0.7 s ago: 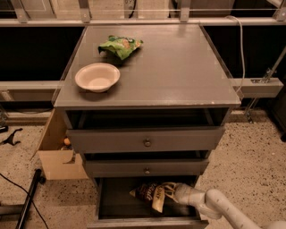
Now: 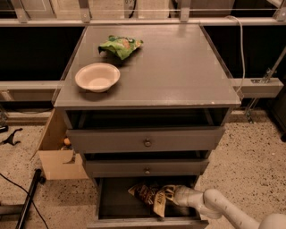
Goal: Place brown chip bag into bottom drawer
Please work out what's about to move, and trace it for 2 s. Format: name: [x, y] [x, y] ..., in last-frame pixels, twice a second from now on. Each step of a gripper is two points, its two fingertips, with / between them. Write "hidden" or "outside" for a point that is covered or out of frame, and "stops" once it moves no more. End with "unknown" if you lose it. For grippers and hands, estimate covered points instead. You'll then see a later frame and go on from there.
robot gripper: [161, 188]/[161, 192] [162, 189]/[162, 193] [163, 189]/[163, 193] [164, 187]/[163, 196] [167, 180]/[163, 204]

